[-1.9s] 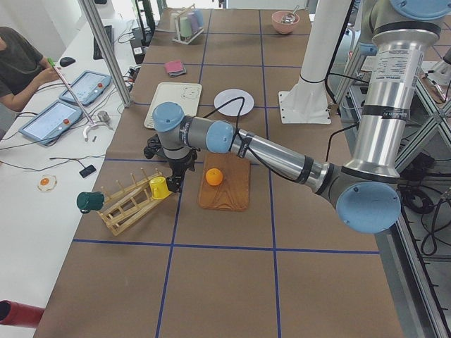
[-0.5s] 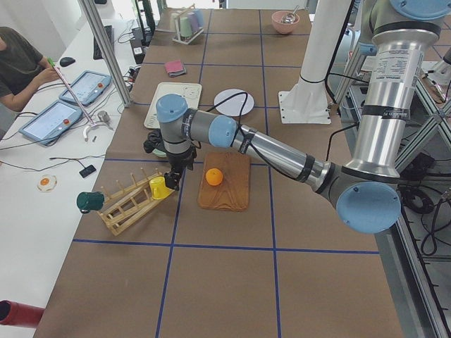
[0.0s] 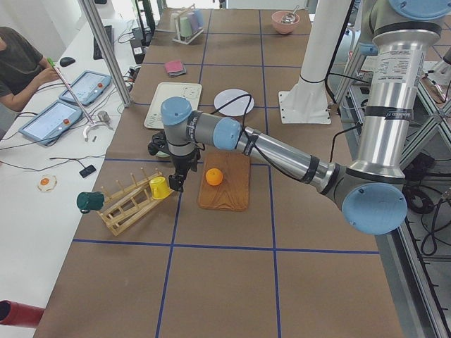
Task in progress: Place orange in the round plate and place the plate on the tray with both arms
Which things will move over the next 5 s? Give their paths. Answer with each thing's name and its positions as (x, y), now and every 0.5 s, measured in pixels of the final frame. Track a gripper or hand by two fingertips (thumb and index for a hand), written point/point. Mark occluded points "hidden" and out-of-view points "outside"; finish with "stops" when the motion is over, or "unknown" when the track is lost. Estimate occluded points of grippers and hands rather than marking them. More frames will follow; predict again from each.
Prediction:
robot's left gripper: (181, 191)/(194, 172) (182, 189)/(195, 171) (181, 193)/(195, 175) (184, 194)/(197, 175) (199, 180)/(211, 165) (207, 180)/(218, 166) stops

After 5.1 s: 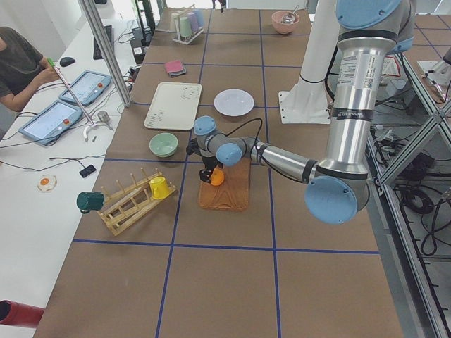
orange: (216, 177) (216, 177) (218, 153) (220, 128) (224, 117) (229, 106) (232, 98) (233, 100) (234, 103) hidden hidden
robot's left gripper: (209, 182)/(220, 169) (209, 183)/(220, 170) (210, 170)/(218, 159) (217, 132)/(220, 121) (228, 105)/(230, 96) (231, 102)/(233, 93) (230, 103)/(232, 94) (231, 104)/(233, 96) (230, 105)/(233, 95) (229, 103)/(232, 92) (217, 113)/(222, 101)
robot's right gripper: (222, 11)/(214, 8) (222, 12)/(215, 8) (222, 12)/(215, 8) (222, 13)/(215, 9) (223, 15)/(215, 12) (223, 16)/(216, 13) (223, 16)/(216, 13) (223, 16)/(216, 13) (223, 17)/(216, 14) (222, 20)/(216, 17) (219, 34)/(216, 31)

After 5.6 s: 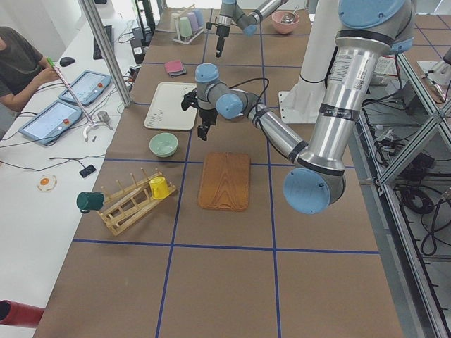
orange: hidden (234, 104) (234, 104) (234, 104) (232, 104) (228, 105) (223, 106) (204, 100) (184, 94) (176, 95) (171, 100)
white round plate: (234, 102) (234, 102) (234, 102) (234, 102) (233, 101) (230, 100) (228, 98) (210, 94) (192, 91) (184, 94) (179, 98)
human hand on the left: (54, 68)/(58, 73) (54, 68)/(58, 73) (54, 68)/(58, 73) (53, 67)/(58, 72) (44, 59)/(50, 63) (25, 41)/(32, 44) (6, 24)/(14, 25) (3, 24)/(8, 21) (1, 24)/(3, 16) stops
robot's left gripper: (205, 139)/(214, 125) (198, 152)/(208, 138) (196, 156)/(206, 142) (196, 157)/(206, 143) (196, 158)/(207, 144) (196, 158)/(206, 144) (196, 157)/(206, 143) (196, 157)/(206, 143) (196, 156)/(206, 142) (196, 153)/(205, 139) (195, 152)/(205, 138)
robot's right gripper: (217, 55)/(218, 54) (227, 71)/(229, 74) (232, 74)/(234, 79) (234, 83)/(237, 88) (233, 88)/(236, 92) (232, 90)/(232, 90) (227, 86)/(227, 86) (216, 78)/(216, 78) (196, 79)/(196, 80) (183, 84)/(183, 85) (183, 90)/(183, 90)

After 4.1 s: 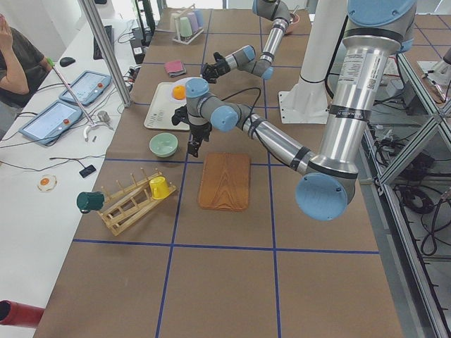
orange: (180, 92) (175, 96) (170, 100) (167, 104) stops
white round plate: (188, 90) (183, 95) (178, 99) (174, 102) stops
human hand on the left: (0, 24)/(1, 15) (0, 24)/(2, 16) (1, 25)/(2, 17) (1, 26)/(3, 18) (3, 28)/(6, 23) (15, 36)/(19, 35) (26, 44)/(32, 48) (35, 51)/(42, 58) (42, 58)/(48, 64) (49, 65)/(54, 70) (51, 67)/(56, 72)
robot's left gripper: (196, 156)/(206, 142) (196, 153)/(205, 139) (195, 152)/(205, 138) (195, 153)/(205, 138) (195, 153)/(205, 139) (196, 156)/(206, 142) (197, 156)/(209, 142) (195, 165)/(209, 152) (190, 182)/(206, 168) (188, 217)/(204, 198) (193, 233)/(207, 213)
robot's right gripper: (192, 80)/(193, 80) (183, 86)/(183, 86) (183, 90)/(183, 91) (185, 86)/(190, 93) (202, 78)/(208, 88) (218, 78)/(220, 84) (209, 57)/(208, 58) (212, 35)/(207, 34) (213, 27)/(206, 22) (214, 17)/(208, 12) (219, 13)/(213, 8)

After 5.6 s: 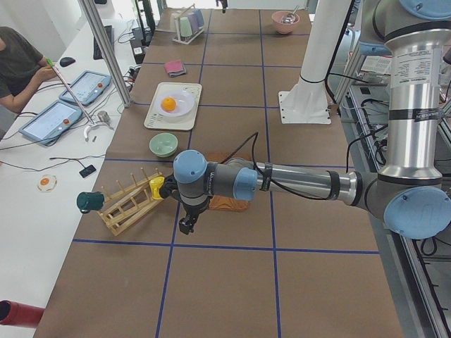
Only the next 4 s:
robot's left gripper: (191, 230)/(205, 209) (192, 233)/(206, 212) (189, 235)/(203, 214) (184, 231)/(198, 210) (179, 225)/(194, 205) (176, 224)/(191, 204) (176, 224)/(191, 203) (174, 222)/(190, 202) (173, 221)/(189, 201)

